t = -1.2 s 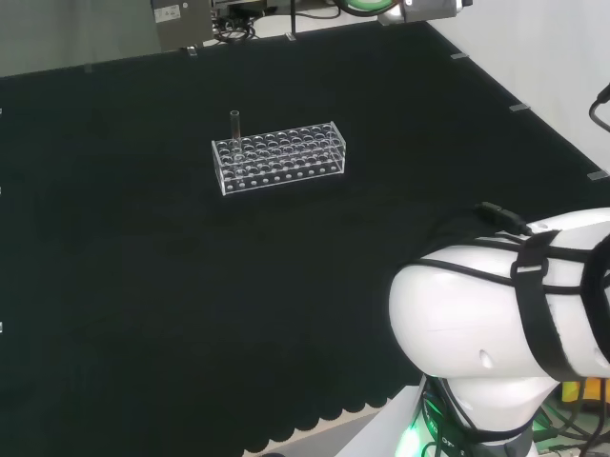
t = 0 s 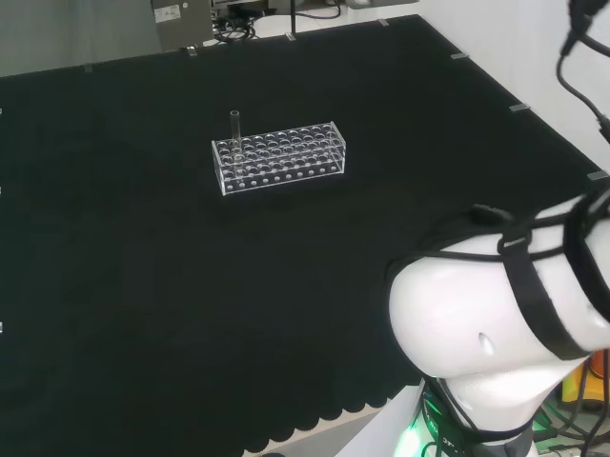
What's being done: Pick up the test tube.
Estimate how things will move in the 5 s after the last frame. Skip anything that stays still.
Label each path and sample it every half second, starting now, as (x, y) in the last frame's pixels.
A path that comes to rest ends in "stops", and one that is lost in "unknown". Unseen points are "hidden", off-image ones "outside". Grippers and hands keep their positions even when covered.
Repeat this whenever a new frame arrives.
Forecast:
robot's hand: outside outside (259, 16) (251, 58) (243, 82) (241, 101) (236, 116) (238, 129) (243, 130) (229, 127) (225, 127)

